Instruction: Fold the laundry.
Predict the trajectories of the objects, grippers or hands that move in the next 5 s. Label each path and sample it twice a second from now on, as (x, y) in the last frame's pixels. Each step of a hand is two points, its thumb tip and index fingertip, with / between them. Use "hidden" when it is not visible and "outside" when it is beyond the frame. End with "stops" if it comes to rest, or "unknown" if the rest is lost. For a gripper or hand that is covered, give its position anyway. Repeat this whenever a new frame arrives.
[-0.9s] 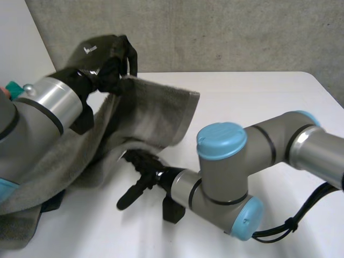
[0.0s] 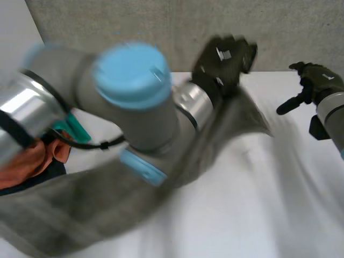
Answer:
gray towel: (126, 184) (146, 197) (146, 197) (150, 173) (169, 163) (192, 156) (204, 152) (210, 148) (197, 150) (186, 151) (171, 148)
left robot hand: (235, 90)/(246, 72) (154, 117)/(178, 47) (75, 208)/(88, 160) (83, 148)/(89, 132) (87, 146)/(94, 127) (91, 158)/(100, 128) (105, 180)/(116, 155) (109, 157)/(116, 141) (105, 129)/(110, 117) (100, 112)/(104, 100) (93, 108)/(96, 96)
right robot hand: (279, 111)/(290, 67) (254, 141)/(236, 97) (228, 183)/(206, 148) (232, 129)/(223, 116) (245, 127)/(232, 105) (260, 137)/(240, 101) (264, 154)/(241, 112) (251, 148)/(222, 113) (231, 129)/(208, 108) (213, 133)/(190, 103) (202, 126)/(186, 105)

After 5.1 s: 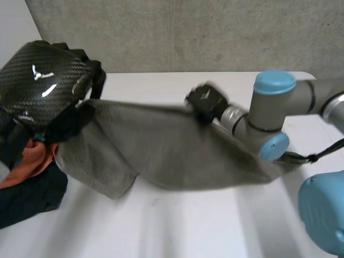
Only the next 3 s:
gray towel: (165, 148) (148, 46) (184, 130) (183, 134) (184, 133) (198, 171) (185, 32)
left robot hand: (90, 111)/(94, 99) (55, 18)/(62, 11) (102, 155)/(107, 145) (104, 169)/(109, 156) (106, 173)/(110, 163) (83, 207)/(92, 194) outside
right robot hand: (202, 119)/(190, 107) (283, 13)/(278, 4) (251, 149)/(247, 125) (268, 148)/(262, 141) (276, 139)/(271, 132) (317, 189)/(295, 176) outside

